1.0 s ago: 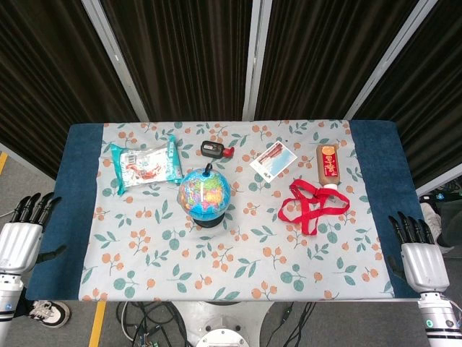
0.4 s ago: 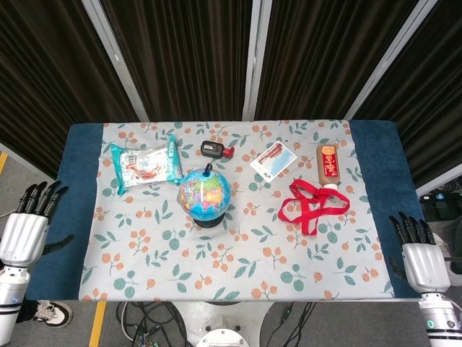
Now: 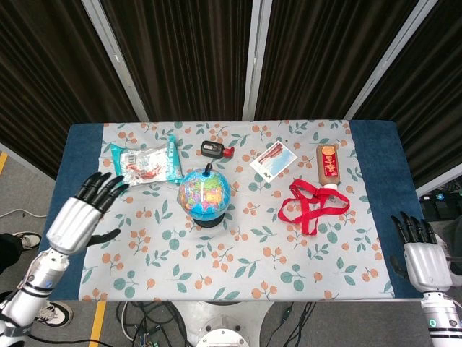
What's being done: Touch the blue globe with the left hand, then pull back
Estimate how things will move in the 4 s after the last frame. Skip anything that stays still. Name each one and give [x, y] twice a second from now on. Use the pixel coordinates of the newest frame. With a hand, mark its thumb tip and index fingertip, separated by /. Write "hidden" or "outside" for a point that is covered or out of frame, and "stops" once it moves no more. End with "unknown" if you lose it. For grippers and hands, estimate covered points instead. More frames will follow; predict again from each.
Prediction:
left robot hand: [119, 231]/[128, 186] [180, 236]/[209, 202] [186, 236]/[217, 205] [178, 235]/[207, 202] [155, 229]/[178, 191] [171, 232]/[198, 197] [186, 233]/[217, 201] [175, 234]/[202, 200] [145, 230]/[164, 190]

